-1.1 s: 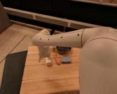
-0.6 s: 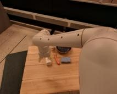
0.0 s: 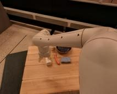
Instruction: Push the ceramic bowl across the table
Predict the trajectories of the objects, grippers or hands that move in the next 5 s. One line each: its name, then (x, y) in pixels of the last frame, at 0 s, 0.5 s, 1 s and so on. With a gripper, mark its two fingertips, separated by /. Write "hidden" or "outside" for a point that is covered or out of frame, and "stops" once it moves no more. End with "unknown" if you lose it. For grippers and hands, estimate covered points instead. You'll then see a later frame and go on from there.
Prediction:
dark ceramic bowl: (64, 48) (64, 48) (64, 48) (64, 48) (64, 48) (64, 48) (64, 48) (64, 48) (64, 48) (64, 45) (64, 43)
robot's right gripper: (41, 62)/(52, 61) (41, 62)/(52, 61) (41, 62)/(52, 61) (41, 62)/(52, 61) (48, 57)/(59, 57) (55, 55)/(65, 55) (55, 55)/(65, 55) (59, 57)/(69, 56) (61, 56)/(69, 55) (63, 53)/(71, 52) (58, 43)/(66, 41)

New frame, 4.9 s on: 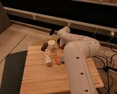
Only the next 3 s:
robot's right gripper: (59, 45)/(67, 43) (55, 41)/(63, 38) (55, 42)/(63, 39) (62, 43)/(70, 40) (62, 47)/(70, 44) (64, 49)/(72, 47) (63, 47)/(70, 44)

